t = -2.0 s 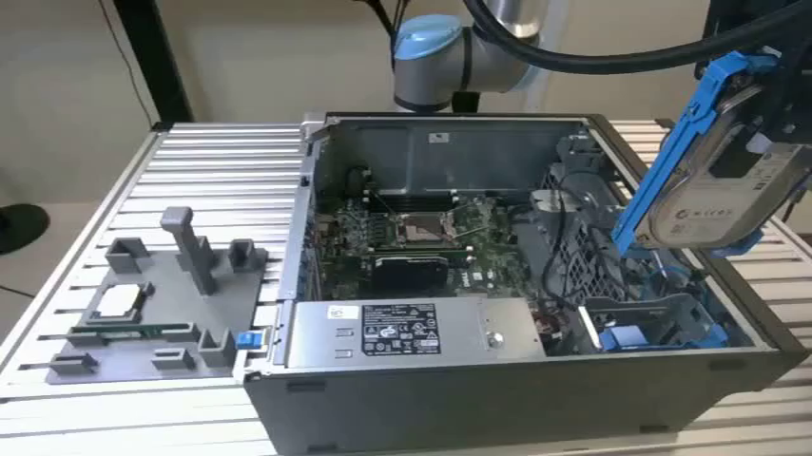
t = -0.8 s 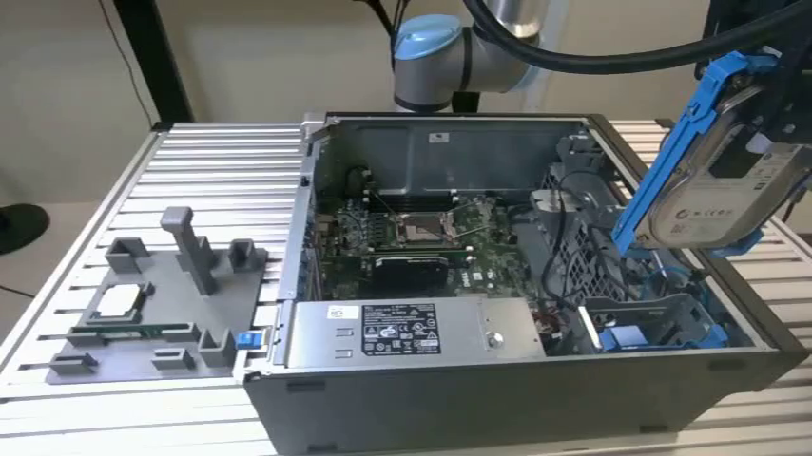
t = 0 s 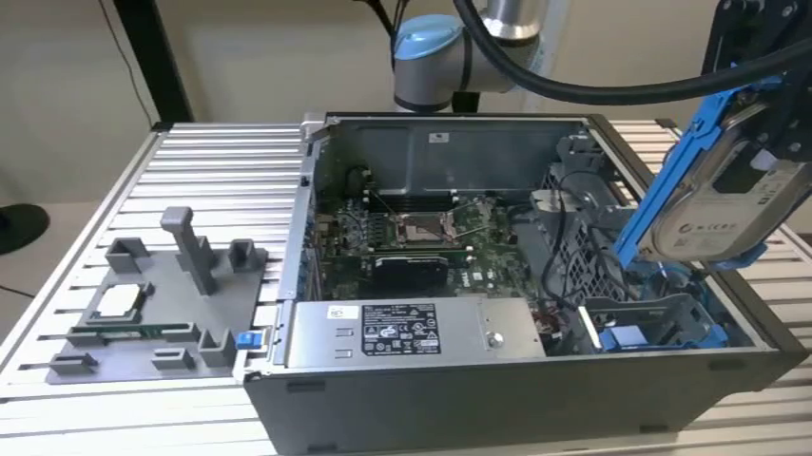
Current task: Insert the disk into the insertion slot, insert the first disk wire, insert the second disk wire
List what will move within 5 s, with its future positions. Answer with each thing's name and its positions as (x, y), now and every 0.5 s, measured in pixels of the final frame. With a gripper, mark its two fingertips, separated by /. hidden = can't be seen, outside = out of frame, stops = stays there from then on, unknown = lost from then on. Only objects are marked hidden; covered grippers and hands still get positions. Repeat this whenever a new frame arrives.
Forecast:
hard disk in blue caddy: (733, 177) (735, 183) (737, 188) (738, 192) (738, 193) (738, 195) (736, 198) (733, 202) (731, 205) (727, 212) (723, 217)
gripper: (715, 178)/(715, 178) (719, 189)/(719, 189) (720, 194)/(720, 194) (719, 194)/(719, 194) (719, 195)/(719, 195) (717, 198)/(717, 198) (716, 199)/(716, 199) (714, 201)/(714, 201) (711, 206)/(711, 206) (705, 214)/(705, 214) (701, 219)/(701, 219)

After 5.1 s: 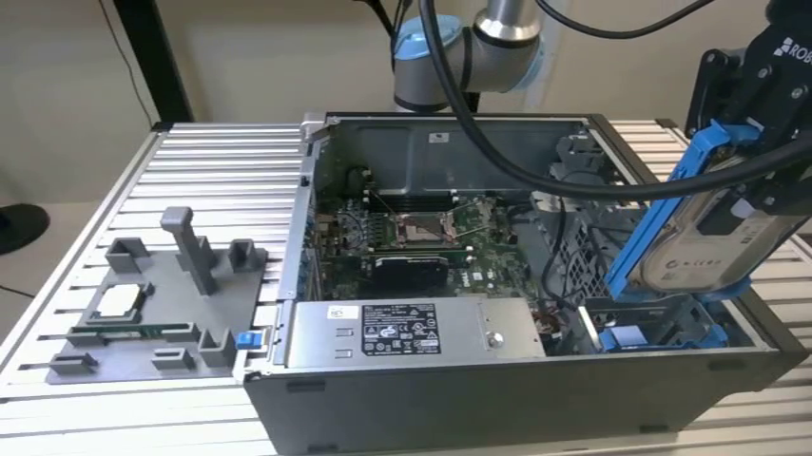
hard disk in blue caddy: (722, 218) (721, 219) (720, 220) (719, 222) (715, 227) (711, 232) (709, 235) (708, 235) (707, 237) (705, 239) (701, 245)
gripper: (701, 220)/(701, 220) (700, 222)/(700, 222) (699, 222)/(699, 222) (698, 223)/(698, 223) (694, 229)/(694, 229) (690, 234)/(690, 234) (689, 236)/(689, 236) (689, 236)/(689, 236) (688, 237)/(688, 237) (686, 240)/(686, 240) (681, 244)/(681, 244)

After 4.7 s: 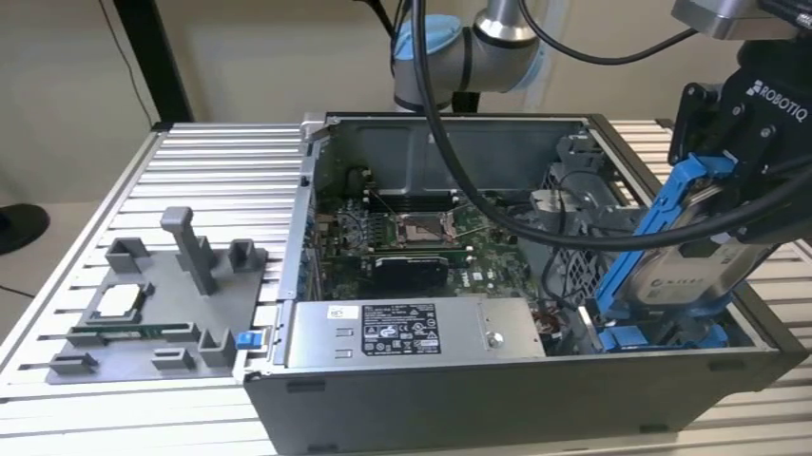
hard disk in blue caddy: (703, 242) (699, 246) (695, 252) (691, 258) (687, 264) (683, 269) (678, 274) (673, 281) (669, 287) (665, 292) (665, 293)
gripper: (685, 241)/(685, 241) (679, 245)/(679, 245) (677, 249)/(677, 249) (673, 255)/(673, 255) (672, 259)/(672, 259) (666, 264)/(666, 264) (660, 269)/(660, 269) (655, 276)/(655, 276) (650, 283)/(650, 283) (646, 289)/(646, 289) (646, 289)/(646, 289)

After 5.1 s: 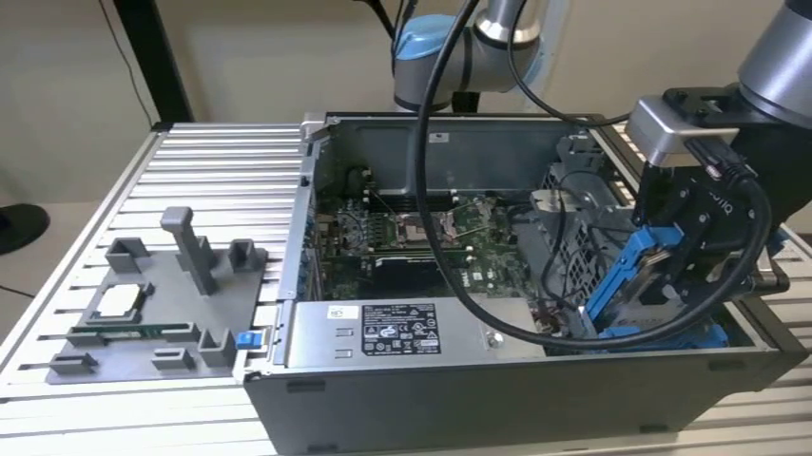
hard disk in blue caddy: (665, 293) (659, 302) (647, 320) (637, 333) stops
gripper: (646, 289)/(646, 289) (645, 289)/(645, 289) (630, 244)/(680, 324) (630, 244)/(680, 324) (631, 241)/(682, 321) (635, 234)/(688, 314) (640, 226)/(695, 306) (641, 224)/(696, 305) (644, 218)/(701, 299) (650, 208)/(710, 289) (654, 200)/(716, 281)

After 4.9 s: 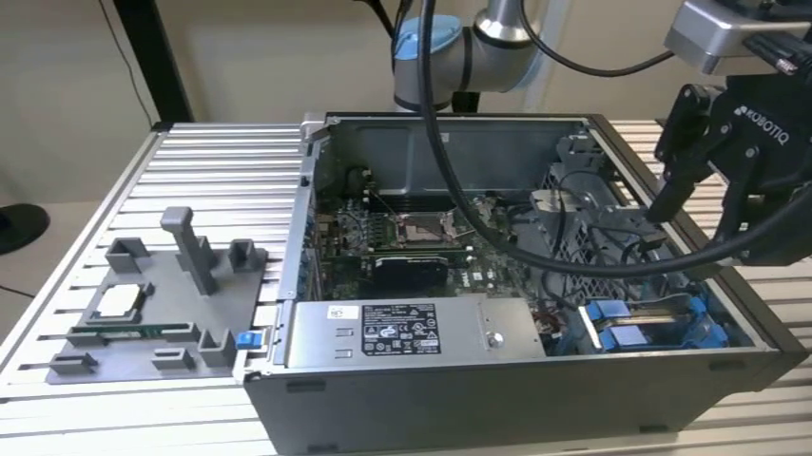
gripper: (654, 202)/(715, 283) (654, 195)/(716, 275) (654, 195)/(715, 273) (654, 198)/(716, 274) (655, 200)/(721, 276) (654, 200)/(720, 276) (654, 200)/(720, 276) (654, 201)/(720, 276) (651, 199)/(715, 272) (640, 195)/(700, 265) (637, 199)/(695, 269)

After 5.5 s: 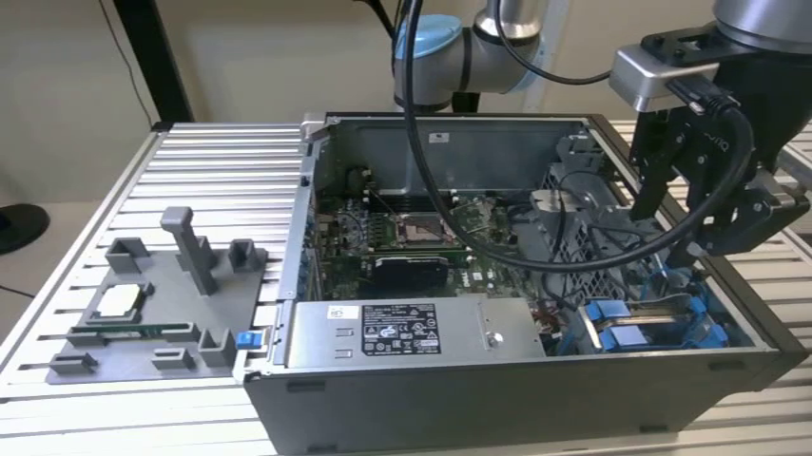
gripper: (636, 199)/(694, 269) (636, 199)/(694, 269) (635, 200)/(693, 270) (633, 198)/(689, 269) (633, 196)/(687, 267) (634, 199)/(686, 270) (633, 199)/(684, 270) (649, 240)/(649, 240) stops

